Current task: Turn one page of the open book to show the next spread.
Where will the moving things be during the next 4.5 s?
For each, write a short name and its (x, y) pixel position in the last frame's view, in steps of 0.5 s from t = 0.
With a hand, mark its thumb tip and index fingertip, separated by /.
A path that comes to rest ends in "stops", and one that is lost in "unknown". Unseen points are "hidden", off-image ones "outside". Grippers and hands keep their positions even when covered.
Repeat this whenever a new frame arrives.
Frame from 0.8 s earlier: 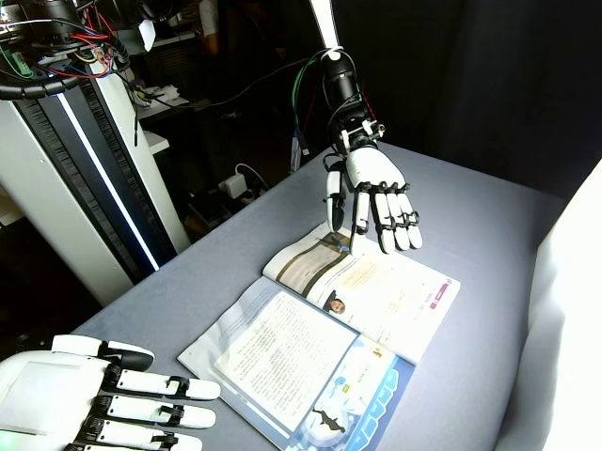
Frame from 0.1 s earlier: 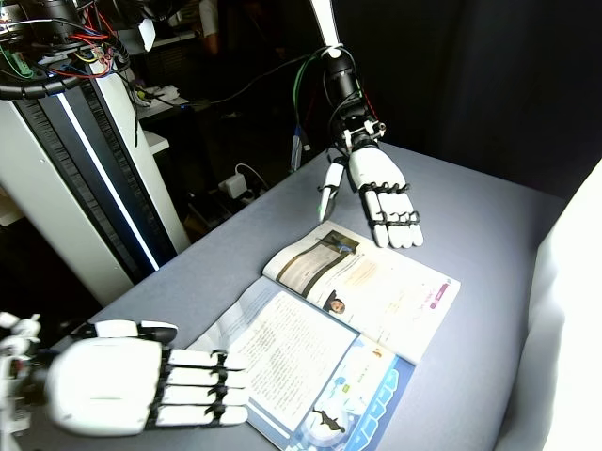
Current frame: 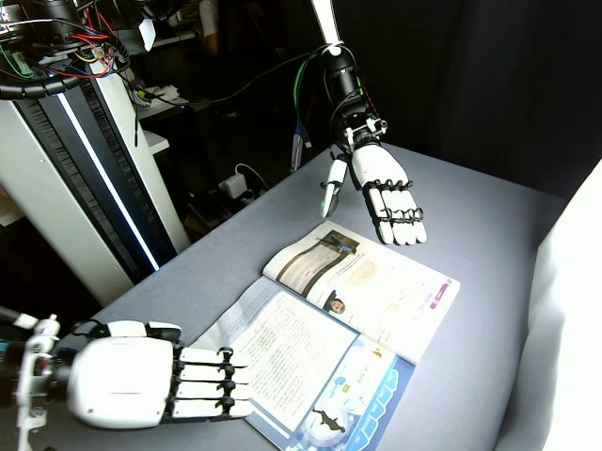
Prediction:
printed book page: (297, 368) (298, 365) (297, 367) (323, 341) (349, 315) (374, 288) (369, 278) (365, 284) (362, 288) (361, 288)
left white robot hand: (180, 333)/(248, 360) (182, 340)/(252, 374) (191, 331)/(266, 358) (228, 293)/(291, 302) (266, 254)/(316, 246) (303, 216)/(340, 191) (262, 169)/(315, 132) (237, 185)/(294, 159) (197, 251)/(275, 257) (183, 283)/(258, 304)
right white robot hand: (324, 215)/(388, 241) (320, 209)/(383, 239) (319, 206)/(386, 234) (324, 205)/(383, 235) (329, 205)/(381, 235) (334, 204)/(379, 236) (339, 208)/(385, 233) (341, 196)/(392, 212) (332, 184)/(390, 193) (328, 184)/(395, 191)

